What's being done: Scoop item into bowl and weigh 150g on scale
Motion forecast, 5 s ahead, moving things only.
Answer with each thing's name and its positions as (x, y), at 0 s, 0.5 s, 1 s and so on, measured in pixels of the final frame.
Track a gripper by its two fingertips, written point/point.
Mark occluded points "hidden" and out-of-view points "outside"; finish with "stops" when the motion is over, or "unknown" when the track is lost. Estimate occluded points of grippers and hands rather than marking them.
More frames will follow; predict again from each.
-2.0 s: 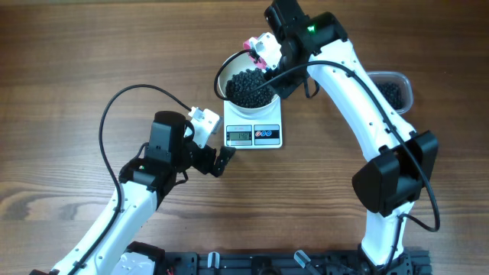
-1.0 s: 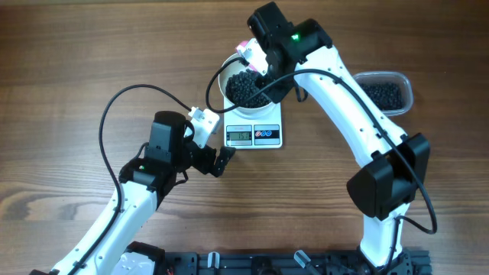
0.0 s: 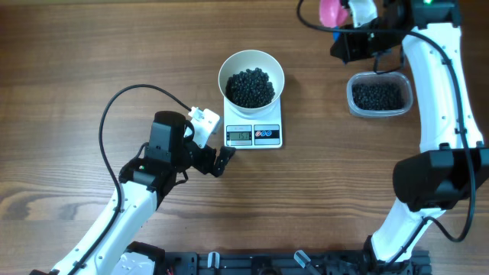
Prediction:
pink scoop with blue handle: (333, 17) (339, 11) (338, 9) (313, 14) (253, 40) (254, 72) (255, 83) (253, 84) (249, 87) (249, 78) (249, 70)
robot's right gripper: (334, 51)/(336, 50) (333, 41)/(336, 41) (333, 39)/(335, 39) (312, 44)/(314, 43) (267, 78)/(270, 77) (271, 106)/(273, 105) (272, 109)/(274, 107) (272, 109)/(274, 107) (266, 113)/(268, 111) (278, 97)/(280, 96) (278, 92)/(279, 90)

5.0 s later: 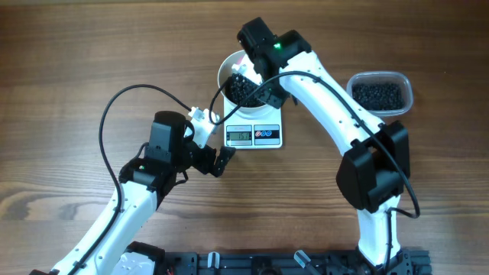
pink scoop with blue handle: (249, 70) (247, 71) (249, 68) (258, 73) (258, 77) (256, 78) (254, 81) (252, 81) (251, 84) (255, 88) (255, 89)
robot's right gripper: (278, 92)/(280, 90) (277, 93)/(279, 91) (277, 94)/(278, 91) (282, 97)/(283, 95) (285, 96)/(286, 93) (285, 97)/(287, 95) (287, 103)/(288, 100) (283, 100)/(285, 98) (281, 105)/(282, 102) (279, 110)/(280, 108) (274, 114)/(276, 112)

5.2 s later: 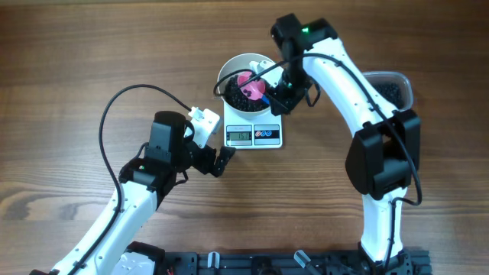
pink scoop with blue handle: (254, 89) (260, 86) (268, 76) (325, 42) (371, 53) (385, 79) (393, 82) hidden (378, 75) (370, 63) (379, 86)
robot's right gripper: (275, 113)/(277, 111) (279, 111)/(280, 110) (276, 103)/(278, 102) (330, 77)/(331, 77) (371, 84)/(373, 84) (387, 110)/(390, 110) (396, 114)/(399, 114) (403, 112)/(406, 112) (373, 106)/(376, 106) (358, 89)/(361, 89) (374, 110)/(376, 112)

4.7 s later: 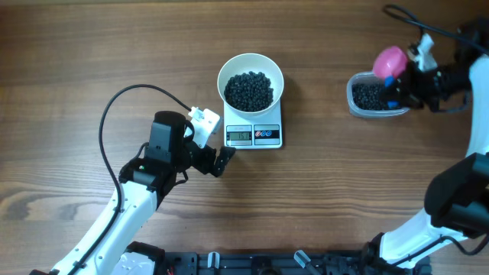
pink scoop with blue handle: (390, 68) (372, 99) stops
robot's left gripper: (205, 131)/(234, 150) (205, 131)/(234, 150) (205, 131)/(234, 150) (205, 131)/(234, 150) (205, 131)/(234, 150) (205, 131)/(234, 151) (205, 131)/(234, 151) (205, 131)/(234, 151) (205, 132)/(234, 152) (204, 134)/(233, 153) (190, 134)/(222, 154)
robot's right gripper: (379, 97)/(381, 98) (369, 105)/(376, 114) (367, 102)/(378, 118) (405, 70)/(430, 99) (427, 24)/(481, 21) (377, 112)/(425, 107) (362, 140)/(404, 138) stops

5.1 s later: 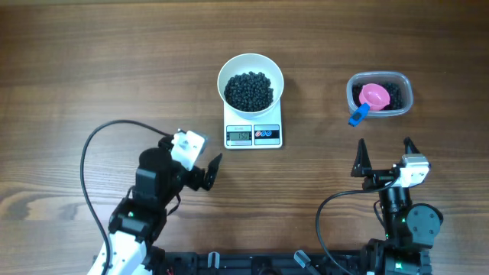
robot's left gripper: (187, 137)/(220, 156) (170, 149)/(205, 164) (160, 148)/(197, 160) (152, 143)/(192, 154) (144, 142)/(186, 151) stops

